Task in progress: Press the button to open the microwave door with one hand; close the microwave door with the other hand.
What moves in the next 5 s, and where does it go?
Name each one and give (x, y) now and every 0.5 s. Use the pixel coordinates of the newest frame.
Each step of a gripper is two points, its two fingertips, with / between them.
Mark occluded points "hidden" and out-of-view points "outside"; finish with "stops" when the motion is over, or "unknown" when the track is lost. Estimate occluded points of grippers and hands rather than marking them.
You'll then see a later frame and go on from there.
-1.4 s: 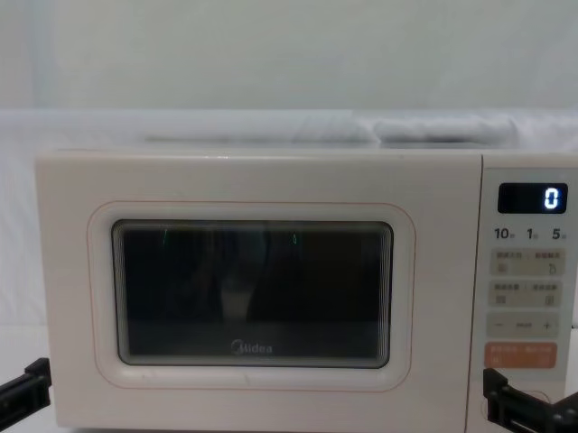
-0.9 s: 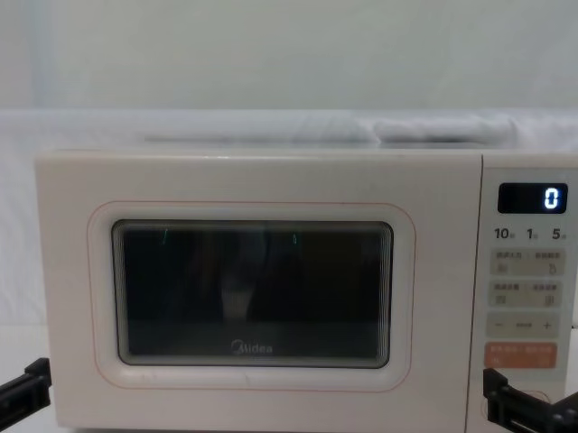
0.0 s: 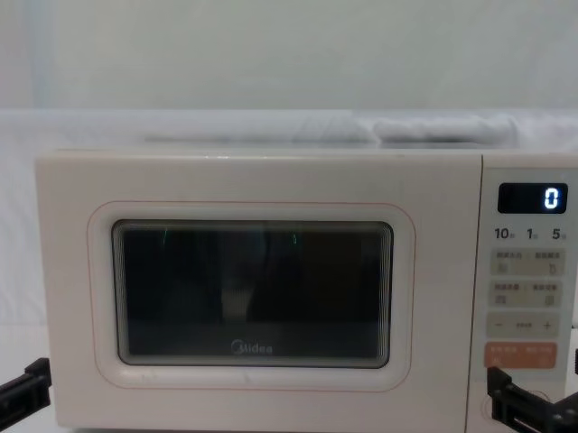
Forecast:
right gripper: (492, 379)/(576, 363) (508, 374)/(569, 363) (524, 370)/(559, 363) (539, 365)/(550, 364) (519, 390)/(529, 389) (504, 413)/(514, 413) (510, 415)/(520, 414) (510, 410)/(520, 409) (508, 407)/(518, 406) stops

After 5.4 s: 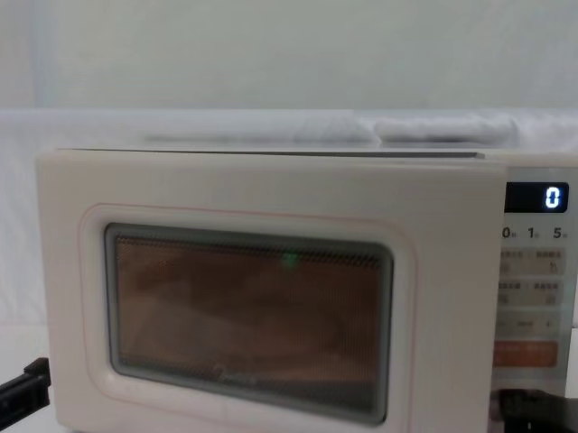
white microwave door: (269, 304) (173, 320) (48, 320) (30, 320) stops
right gripper: (503, 402)/(513, 401) (511, 401)/(522, 400) (526, 396)/(537, 395) (557, 373)/(568, 372) outside outside outside outside outside outside outside

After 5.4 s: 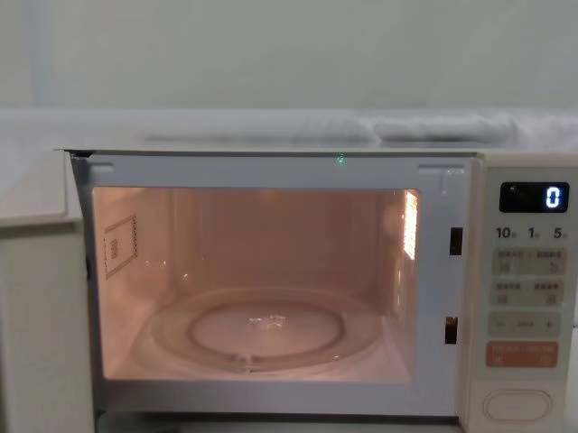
white microwave door: (30, 320) (30, 320) (30, 320) (30, 320) (70, 320) (172, 318) (240, 313) (256, 307) (269, 301) (266, 298) (263, 296)
left gripper: outside outside outside outside outside (96, 228)/(104, 231) (200, 221)/(208, 225) (299, 207)/(307, 210) (386, 194)/(394, 197) (414, 195)/(422, 198) (422, 203)/(430, 206)

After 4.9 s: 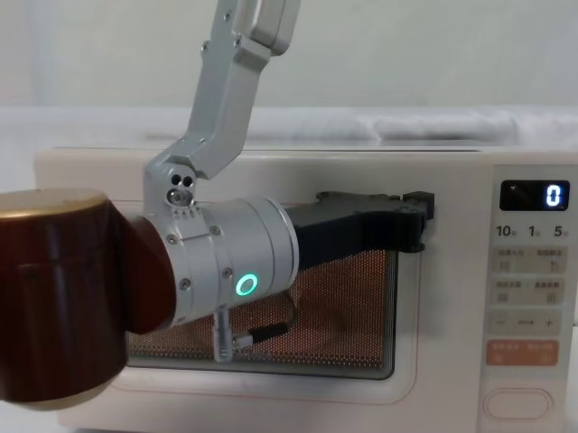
left gripper: (423, 203)/(431, 206) (418, 202)/(426, 205) (414, 202)/(422, 204) (403, 206)/(411, 209) (370, 232)/(378, 235) (336, 258)/(345, 262) (147, 286)/(156, 288) (0, 354)/(2, 356) outside outside outside

